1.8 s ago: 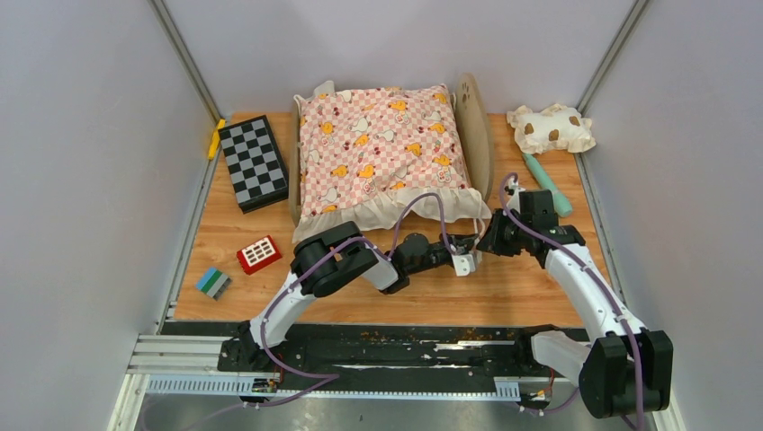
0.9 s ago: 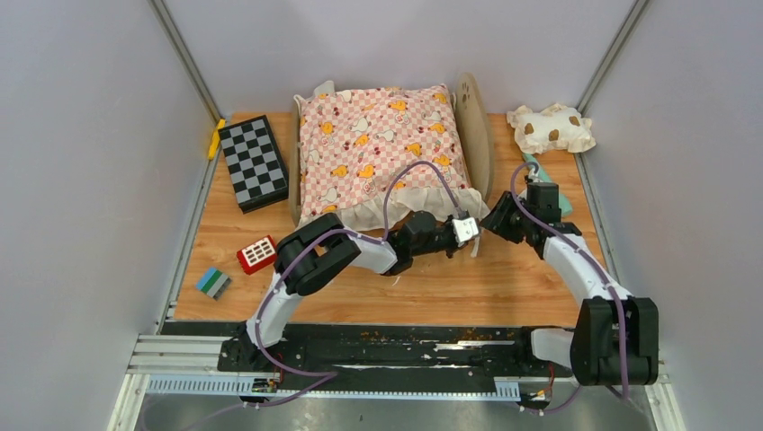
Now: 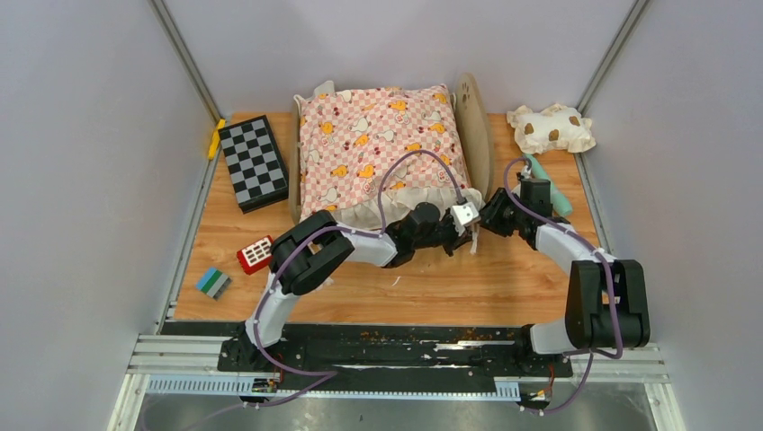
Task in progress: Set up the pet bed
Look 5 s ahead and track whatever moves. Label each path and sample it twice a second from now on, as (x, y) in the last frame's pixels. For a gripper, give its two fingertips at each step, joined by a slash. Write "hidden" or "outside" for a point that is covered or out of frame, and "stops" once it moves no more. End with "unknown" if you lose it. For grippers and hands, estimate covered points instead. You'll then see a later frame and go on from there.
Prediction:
robot's left gripper: (477, 238)/(477, 238) (477, 236)/(477, 236) (472, 230)/(472, 230) (470, 225)/(470, 225) (465, 222)/(465, 222) stops

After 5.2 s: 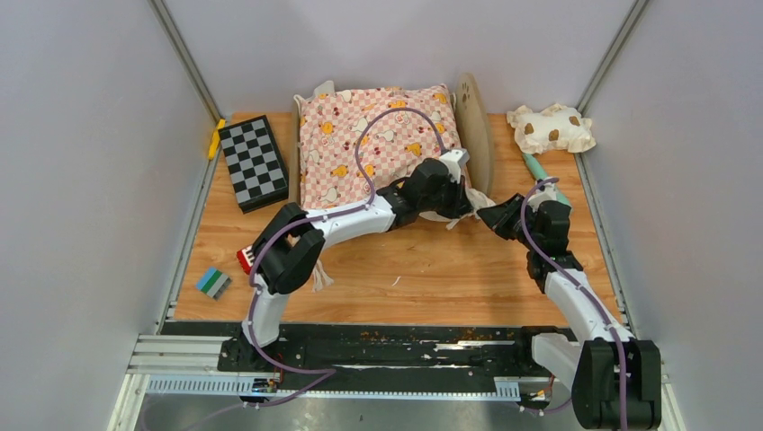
robot's left gripper: (472, 209)/(472, 209) (470, 212)/(470, 212) (467, 219)/(467, 219) (467, 220)/(467, 220) (467, 221)/(467, 221) (466, 220)/(466, 220) (463, 223)/(463, 223) stops
robot's right gripper: (479, 210)/(481, 211) (479, 210)/(481, 211) (479, 204)/(483, 206) (480, 211)/(491, 219) (472, 207)/(479, 211) (472, 208)/(477, 212) (467, 206)/(472, 210) (461, 205)/(466, 210) (459, 202)/(465, 209) (458, 195)/(462, 202) (456, 193)/(461, 200)

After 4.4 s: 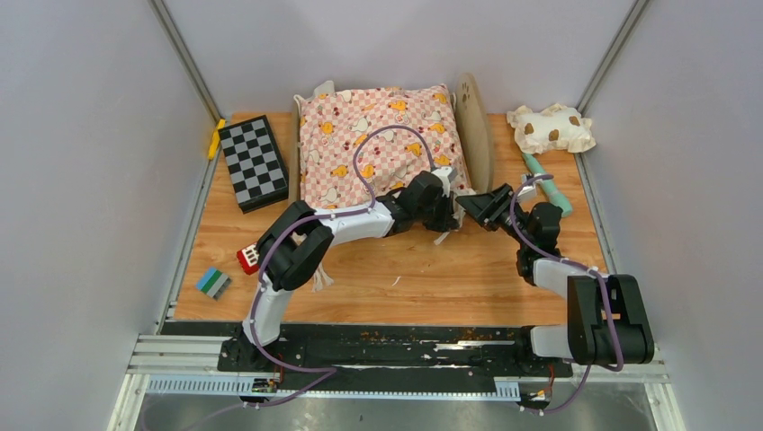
robot's right gripper: (458, 196)/(463, 203) (456, 192)/(461, 198) (461, 206)/(468, 210) (461, 218)/(468, 221) (461, 211)/(467, 214) (461, 208)/(464, 209) (460, 205)/(463, 206) (470, 214)/(473, 215) (465, 222)/(469, 224) (472, 218)/(475, 220) (470, 234)/(471, 235)

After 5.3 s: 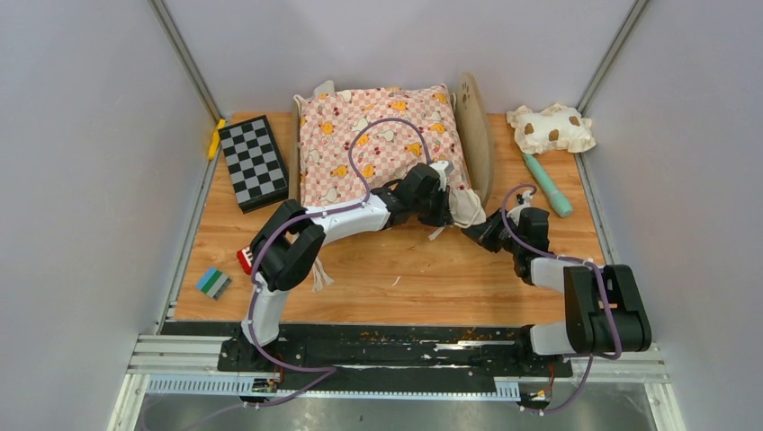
robot's right gripper: (463, 227)/(464, 228) (484, 219)/(485, 219) (483, 218)/(484, 218) (478, 215)/(478, 215) (465, 208)/(466, 208) (461, 206)/(464, 208) (455, 200)/(459, 202) stops

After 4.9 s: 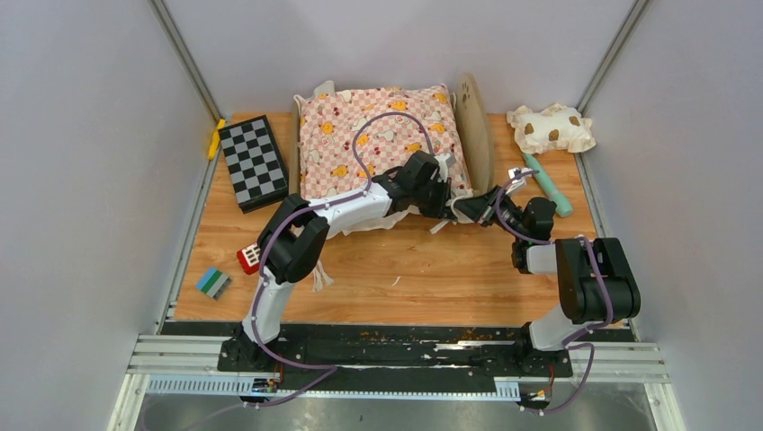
robot's right gripper: (454, 200)/(454, 200) (461, 200)/(462, 200) (475, 206)/(476, 206) (466, 209)/(467, 209) (459, 201)/(464, 203) (455, 203)/(462, 204) (453, 200)/(459, 201) (454, 201)/(460, 202) (468, 204)/(480, 208) (492, 215)/(499, 221) (492, 225)/(494, 227)

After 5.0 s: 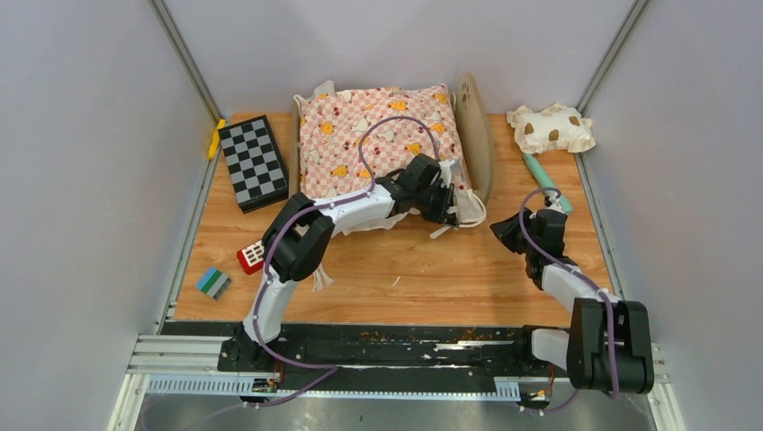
robot's right gripper: (492, 225)/(495, 227) (477, 212)/(479, 214) (472, 202)/(474, 204) (469, 201)/(471, 203) (466, 201)/(467, 201) (462, 193)/(464, 194) (459, 203)/(461, 204) stops

